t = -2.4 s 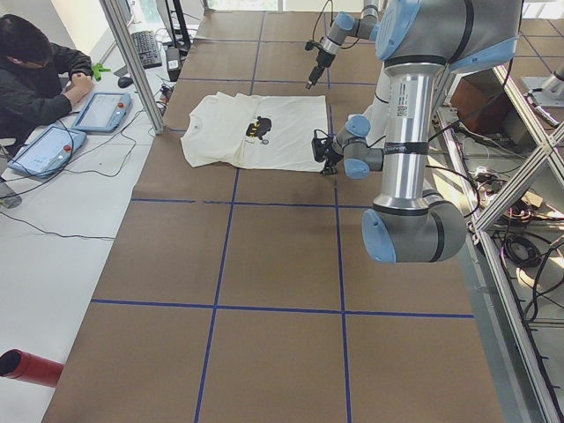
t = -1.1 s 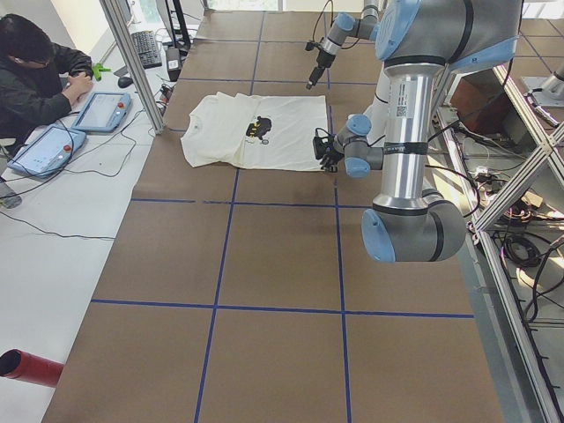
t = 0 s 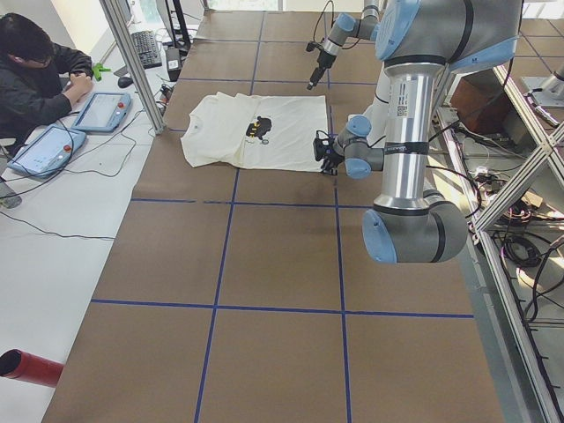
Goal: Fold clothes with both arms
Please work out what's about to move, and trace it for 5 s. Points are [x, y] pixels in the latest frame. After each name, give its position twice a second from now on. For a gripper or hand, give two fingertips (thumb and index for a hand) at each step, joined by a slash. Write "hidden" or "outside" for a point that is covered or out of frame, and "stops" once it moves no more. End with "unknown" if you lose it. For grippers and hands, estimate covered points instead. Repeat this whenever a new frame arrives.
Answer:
robot's left gripper: [322, 172]/[322, 168] [323, 173]/[322, 169] [325, 173]/[325, 169] [326, 171]/[326, 170] [325, 166]/[325, 165] [322, 162]/[322, 161] [319, 159]/[319, 158] [319, 158]/[319, 158] [319, 158]/[319, 157] [320, 158]/[320, 158] [322, 154]/[322, 153]
robot's right gripper: [309, 90]/[313, 86] [309, 90]/[313, 86] [309, 90]/[313, 86] [309, 90]/[313, 86] [310, 90]/[315, 86] [316, 90]/[322, 85] [320, 94]/[324, 90] [320, 99]/[324, 95] [320, 100]/[323, 97] [320, 98]/[321, 98] [325, 85]/[325, 84]

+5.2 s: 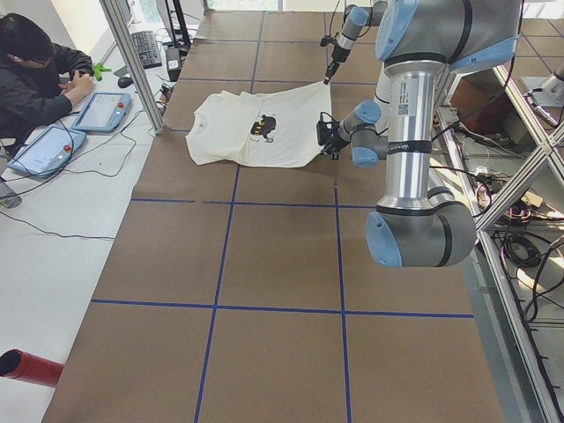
robot's left gripper: [328, 147]/[328, 146] [339, 118]/[338, 117] [294, 115]/[294, 115] [252, 120]/[252, 120] [235, 129]/[235, 129] [224, 147]/[224, 147] [222, 155]/[223, 154] [229, 157]/[234, 144] [262, 165]/[269, 148] [280, 166]/[283, 157] [286, 168]/[289, 159]
robot's right gripper: [331, 74]/[331, 74] [330, 52]/[330, 52] [303, 50]/[303, 50] [268, 57]/[268, 57] [251, 64]/[252, 64] [241, 80]/[242, 80] [241, 83]/[242, 83] [237, 83]/[243, 77] stops

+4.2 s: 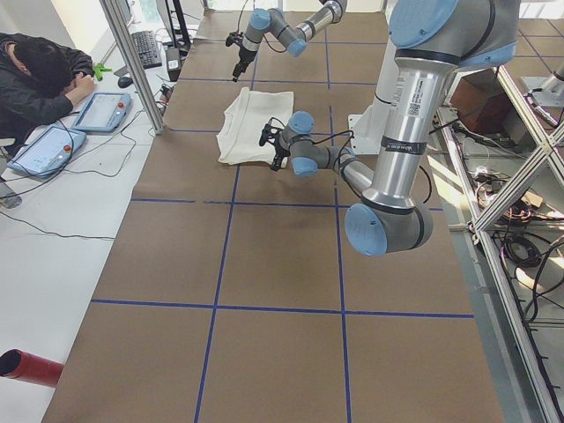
cream T-shirt with black print: [256, 127] [256, 127] [256, 127] [256, 127] [256, 127] [256, 127] [256, 127] [256, 127] [251, 133] [241, 143] [229, 152]
robot's left gripper: [271, 168]/[277, 152] [284, 167]/[287, 158] [286, 167]/[289, 159] [286, 162]/[286, 162] [280, 164]/[280, 162] [279, 168]/[283, 157] [280, 167]/[283, 157] [279, 162]/[280, 161] [264, 166]/[264, 165] [208, 180]/[209, 180] [178, 176]/[179, 175]

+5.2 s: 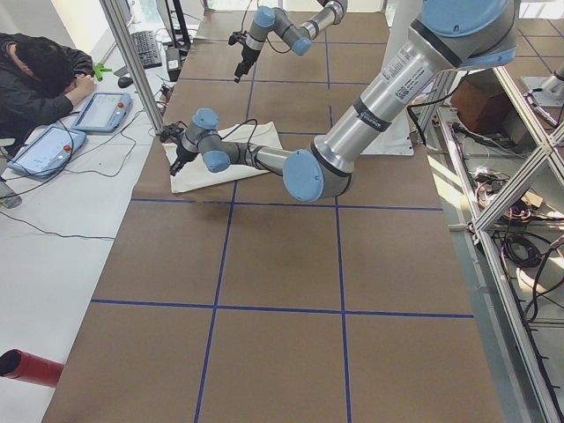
cream T-shirt with black print: [224, 156] [224, 156] [224, 156] [224, 156] [224, 156] [225, 155] [227, 154] [236, 146] [245, 139] [249, 136] [249, 136]
robot's left gripper: [175, 175]/[177, 172] [175, 177]/[187, 163] [177, 177]/[190, 162] [178, 178]/[191, 162] [178, 179]/[191, 163] [178, 179]/[191, 163] [180, 177]/[193, 161] [182, 174]/[194, 158] [185, 173]/[198, 158] [193, 171]/[206, 155] [198, 171]/[214, 157]
robot's right gripper: [237, 81]/[245, 74] [231, 101]/[240, 94] [233, 121]/[241, 114] [238, 127]/[244, 121] [240, 128]/[244, 123] [242, 126]/[242, 126] [251, 119]/[252, 119] [271, 111]/[271, 110] [275, 108]/[277, 104] [281, 107]/[281, 96] [279, 105]/[273, 92]

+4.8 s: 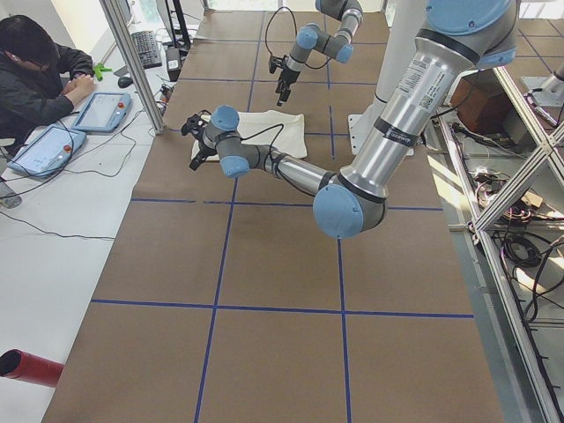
human hand on the left: [80, 76]/[91, 78] [81, 76]/[91, 77] [81, 76]/[91, 76] [79, 75]/[90, 75] [78, 74]/[88, 74] [62, 65]/[70, 62] [43, 53]/[46, 48] [23, 41]/[23, 33] [19, 41]/[18, 33] [22, 48]/[21, 39] [25, 53]/[23, 45]
robot's left gripper: [195, 166]/[210, 151] [202, 177]/[219, 164] [202, 177]/[219, 164] [203, 177]/[220, 164] [203, 177]/[220, 164] [203, 177]/[220, 164] [203, 176]/[220, 163] [203, 176]/[220, 163] [204, 176]/[221, 163] [204, 176]/[221, 163] [213, 170]/[225, 153]
robot's right gripper: [278, 105]/[275, 93] [287, 110]/[279, 96] [301, 118]/[290, 106] [302, 120]/[294, 112] [299, 118]/[296, 115] [297, 117]/[296, 115] [293, 112]/[293, 112] [295, 105]/[295, 105] [299, 105]/[299, 105] [300, 105]/[299, 105] [296, 104]/[293, 97]

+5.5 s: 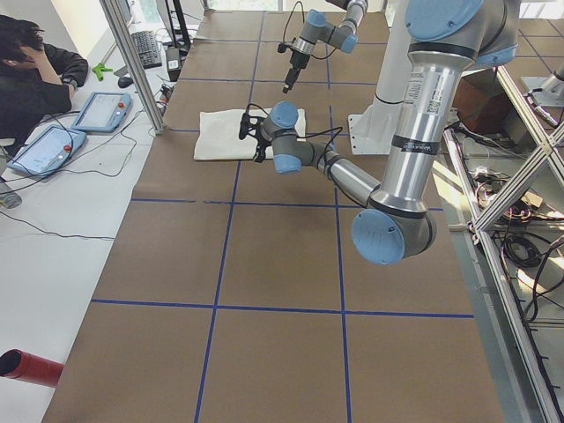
human hand on the left: [24, 55]/[20, 48] [24, 56]/[20, 49] [24, 57]/[20, 50] [26, 57]/[23, 49] [29, 55]/[27, 46] [32, 53]/[32, 43] stops
robot's left gripper: [254, 157]/[258, 136] [292, 152]/[287, 133] [309, 154]/[304, 139] [310, 154]/[305, 139] [309, 154]/[304, 140] [308, 156]/[303, 142] [306, 155]/[302, 143] [305, 155]/[301, 144] [304, 154]/[301, 146] [303, 150]/[303, 149] [303, 147]/[303, 146]
robot's right gripper: [285, 93]/[289, 90] [276, 89]/[284, 87] [275, 88]/[283, 86] [275, 88]/[283, 86] [275, 88]/[283, 86] [275, 88]/[283, 86] [275, 88]/[283, 86] [275, 88]/[283, 86] [275, 88]/[283, 86] [276, 91]/[285, 89] [288, 103]/[299, 101]

